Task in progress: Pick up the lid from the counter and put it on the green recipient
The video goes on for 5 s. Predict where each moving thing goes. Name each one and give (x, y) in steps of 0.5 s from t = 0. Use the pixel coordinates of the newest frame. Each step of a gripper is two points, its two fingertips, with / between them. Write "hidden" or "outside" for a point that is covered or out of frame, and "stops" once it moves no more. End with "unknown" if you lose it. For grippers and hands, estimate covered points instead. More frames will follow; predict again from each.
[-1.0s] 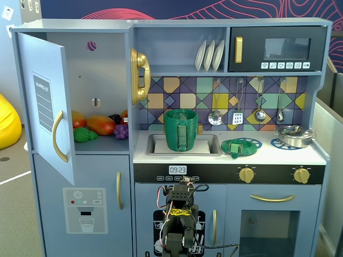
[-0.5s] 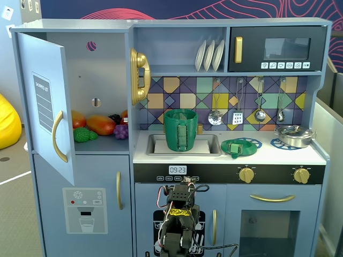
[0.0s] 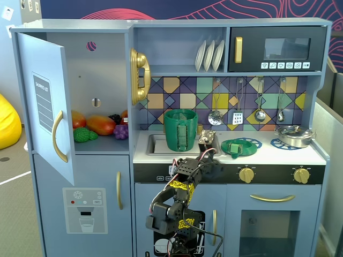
green round lid: (239, 148) (239, 148) (239, 148) (239, 148) (239, 145) (231, 128) (201, 105) (183, 107) (181, 112) stops
black robot gripper: (215, 164)/(219, 165) (224, 148)/(238, 147) (229, 150)/(244, 150) (232, 148)/(244, 149) (231, 146)/(240, 146) (223, 130)/(232, 130) (197, 107)/(206, 107) (180, 109)/(190, 109) (179, 113)/(189, 113) (179, 114)/(194, 112) (180, 115)/(196, 113)

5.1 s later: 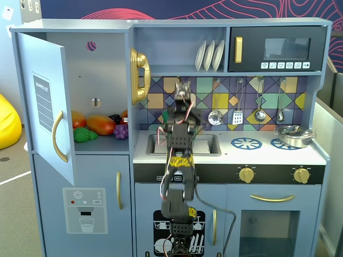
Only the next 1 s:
black robot gripper: (180, 115)/(197, 113) (185, 187)/(193, 187) (183, 206)/(187, 206)

